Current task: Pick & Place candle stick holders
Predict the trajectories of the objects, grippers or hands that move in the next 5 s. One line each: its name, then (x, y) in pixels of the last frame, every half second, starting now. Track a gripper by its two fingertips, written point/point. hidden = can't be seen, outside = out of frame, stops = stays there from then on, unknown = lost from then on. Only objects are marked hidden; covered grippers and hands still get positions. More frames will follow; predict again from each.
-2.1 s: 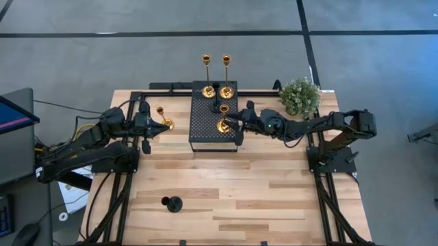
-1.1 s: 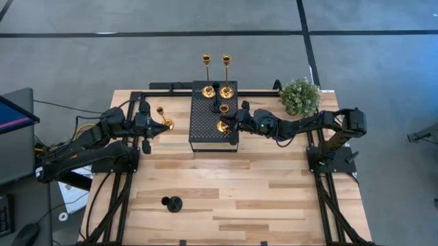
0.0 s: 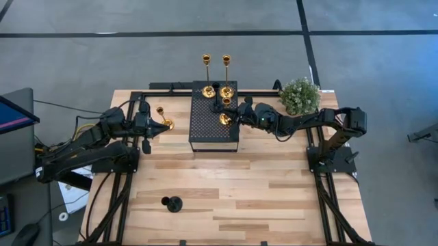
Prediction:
robot's left gripper: (170, 127)/(170, 127) (170, 127)/(170, 127) (170, 127)/(170, 127) (170, 127)/(170, 127) (168, 121)/(168, 121) (165, 123)/(165, 123) (163, 121)/(163, 121) (159, 117)/(159, 117) (160, 118)/(160, 118) stops
robot's right gripper: (223, 110)/(223, 110) (223, 110)/(224, 109) (224, 112)/(226, 109) (240, 123)/(242, 119) (258, 134)/(258, 134) (261, 138)/(261, 138) (257, 144)/(257, 144) stops

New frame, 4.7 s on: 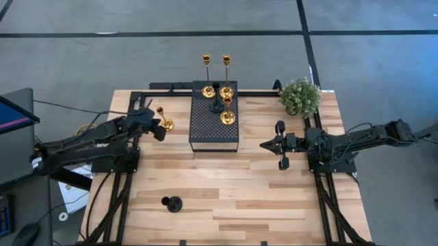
short gold candlestick holder: (165, 119) (165, 119) (165, 119) (165, 119) (164, 119) (164, 119) (164, 114) (165, 109) (182, 110) (196, 110) (199, 109)
robot's left gripper: (161, 120)/(161, 120) (158, 117)/(161, 119) (158, 116)/(164, 120) (162, 116)/(169, 120) (162, 114)/(167, 116) (165, 115)/(166, 115) (167, 116)/(167, 116) (165, 107)/(165, 107) (173, 99)/(174, 99) (196, 107)/(197, 107) (204, 104)/(204, 104)

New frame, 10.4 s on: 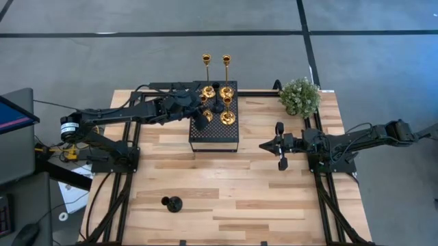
robot's left gripper: (205, 102)/(207, 106) (203, 101)/(208, 110) (189, 111)/(192, 120) (184, 141)/(183, 147) (179, 167)/(177, 171) (180, 167)/(178, 171) (185, 167)/(183, 170) (170, 166)/(167, 170) (170, 172)/(167, 176) (160, 188)/(156, 191) (163, 190)/(159, 193)

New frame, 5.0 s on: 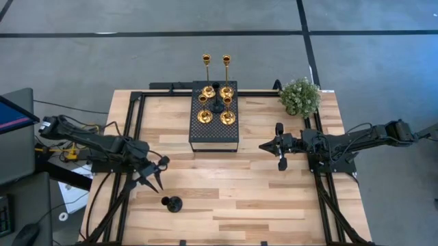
black candlestick holder: (172, 204) (172, 204) (172, 204) (172, 204) (172, 204) (172, 204) (172, 204) (173, 203) (176, 201) (187, 190) (203, 167)
robot's left gripper: (163, 190)/(159, 193) (165, 191)/(162, 193) (168, 192)/(165, 195) (171, 193)/(165, 197) (171, 194)/(164, 199) (174, 201)/(165, 206) (177, 204)/(170, 208) (176, 204)/(173, 206) (179, 202)/(179, 202) (190, 188)/(189, 189) (205, 164)/(205, 165)

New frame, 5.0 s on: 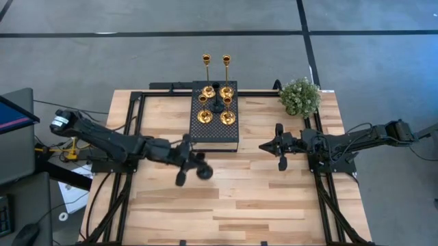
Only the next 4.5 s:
black candlestick holder: (203, 167) (210, 144) (215, 128) (215, 124) stops
robot's left gripper: (205, 164)/(205, 165) (210, 132)/(210, 133) (218, 122)/(218, 123) (217, 116)/(217, 117) (218, 117)/(219, 118) (218, 117)/(219, 119) (217, 115)/(220, 120) (217, 113)/(221, 123) (210, 115)/(213, 125) (197, 126)/(198, 134)

